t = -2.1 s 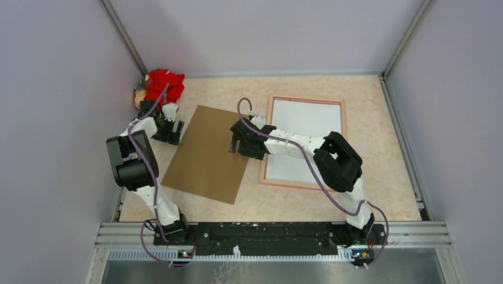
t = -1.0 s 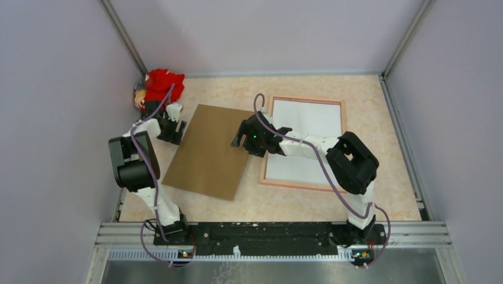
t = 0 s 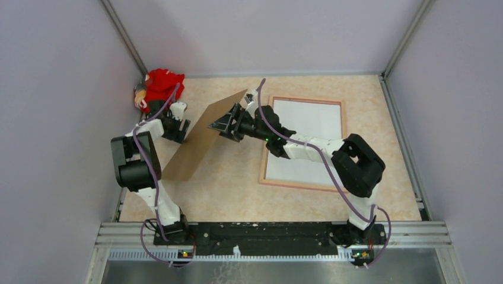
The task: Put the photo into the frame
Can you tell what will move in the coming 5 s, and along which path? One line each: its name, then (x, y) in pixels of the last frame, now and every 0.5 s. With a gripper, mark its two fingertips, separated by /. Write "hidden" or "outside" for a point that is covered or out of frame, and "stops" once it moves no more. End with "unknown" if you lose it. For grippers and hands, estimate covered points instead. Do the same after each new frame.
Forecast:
brown backing board: (201, 138) (212, 135) (236, 110) (244, 96) (238, 95) (235, 99) (238, 107) (240, 115) (238, 122) (234, 125) (235, 110)
robot's left gripper: (168, 134)/(184, 140) (175, 130)/(192, 137) (186, 103)/(198, 125) (201, 123)/(209, 145) (200, 110)/(208, 129) (203, 118)/(203, 118) (200, 117)/(200, 117) (204, 126)/(204, 126) (203, 131)/(203, 131) (202, 129)/(202, 129) (193, 101)/(205, 126)
robot's right gripper: (209, 125)/(216, 131) (231, 136)/(232, 136) (261, 99)/(261, 99) (266, 88)/(266, 89) (261, 92)/(261, 92) (259, 95)/(260, 98) (278, 98)/(292, 89) (275, 139)/(281, 111) (267, 138)/(269, 120) (263, 125)/(263, 124) (255, 118)/(255, 117)

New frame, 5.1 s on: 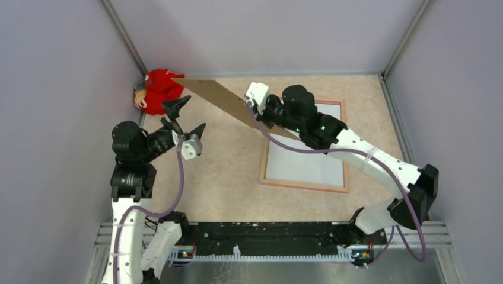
brown backing board: (236, 106) (254, 105) (283, 115) (309, 122) (310, 131) (308, 133) (307, 135) (307, 134) (309, 132) (308, 134) (306, 137)
robot's left gripper: (192, 97)/(206, 122) (191, 89)/(208, 114) (194, 93)/(210, 115) (194, 104)/(210, 123) (193, 111)/(209, 129) (194, 112)/(210, 130) stops
robot's right gripper: (249, 109)/(250, 109) (265, 74)/(265, 74) (306, 90)/(306, 90) (340, 101)/(340, 101) (338, 113)/(338, 113) (336, 116)/(336, 117) (335, 118)/(335, 118) (334, 117)/(334, 118) (336, 114)/(336, 114) (334, 121)/(334, 121) (334, 122)/(334, 122)

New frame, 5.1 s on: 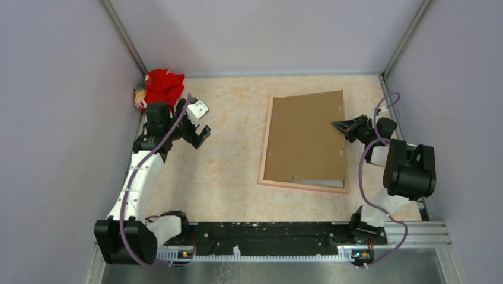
brown backing board: (306, 137) (299, 138) (292, 142) (290, 143) stops
wooden picture frame: (304, 144) (299, 144) (292, 145) stops
robot's left gripper: (195, 116)/(210, 133) (196, 118)/(210, 135) (196, 118)/(210, 136) (197, 120)/(211, 136) (201, 120)/(215, 135) (232, 138)/(240, 143) (246, 147)/(249, 148) stops
robot's right gripper: (333, 123)/(333, 123) (322, 122)/(323, 124) (303, 125)/(319, 132) (307, 129)/(329, 132) (303, 120)/(323, 124) (265, 152)/(277, 154) (256, 157)/(266, 157) (252, 156)/(261, 155) (248, 159)/(256, 157) (248, 160)/(255, 158) (245, 159)/(252, 158)

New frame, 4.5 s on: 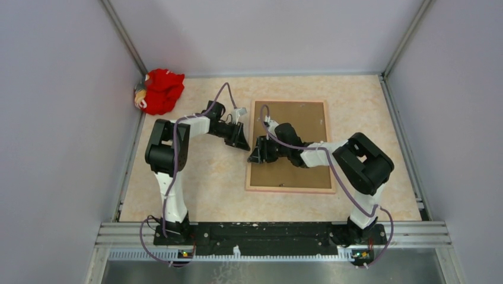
robot's left gripper: (248, 148)/(250, 149) (248, 148)/(249, 149) (247, 149)/(249, 149) (245, 138)/(250, 139) (249, 128)/(252, 129) stops
robot's right gripper: (248, 160)/(255, 158) (245, 159)/(252, 158) (244, 161)/(249, 159) (250, 138)/(258, 136) (256, 117)/(266, 117) (255, 121)/(263, 121) (252, 119)/(259, 119) stops

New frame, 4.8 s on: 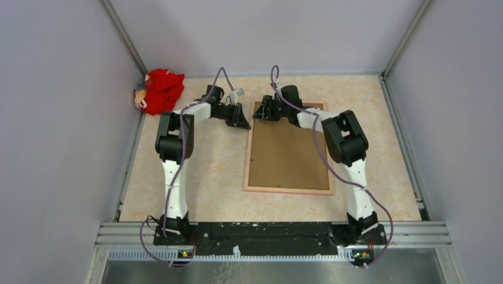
brown backing board: (289, 145) (289, 145) (289, 145) (289, 146) (289, 147) (288, 147) (279, 148) (270, 149) (264, 150) stops
wooden picture frame: (289, 146) (289, 146) (289, 146) (289, 147) (289, 147) (288, 148) (279, 149) (270, 150) (264, 151) stops
robot's left gripper: (249, 128)/(251, 128) (249, 128)/(251, 128) (249, 128)/(251, 128) (249, 129)/(250, 129) (249, 130)/(250, 130) (242, 132)/(244, 132) (240, 149)/(242, 151) (242, 168)/(246, 174) (236, 155)/(238, 168) (206, 110)/(213, 113) (216, 129)/(218, 130)
robot's right gripper: (254, 117)/(260, 117) (251, 116)/(257, 117) (250, 116)/(255, 117) (249, 119)/(253, 119) (247, 117)/(253, 119) (283, 99)/(298, 104) (316, 118)/(331, 129) (270, 99)/(285, 105) (266, 97)/(281, 102) (297, 136)/(315, 144) (299, 161)/(316, 171)

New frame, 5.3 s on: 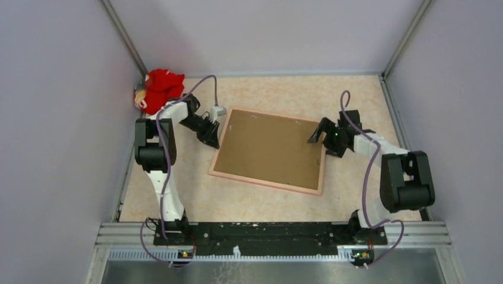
brown backing board: (270, 150) (277, 158) stops
wooden picture frame: (270, 150) (277, 158) stops
robot's right gripper: (308, 141)/(324, 152) (307, 122)/(325, 130) (245, 140)/(260, 139) (227, 144)/(239, 142) (220, 144)/(231, 142) (217, 147)/(227, 145) (215, 149)/(225, 147) (216, 144)/(227, 141) (220, 153)/(232, 151) (217, 153)/(228, 151) (215, 150)/(226, 149)

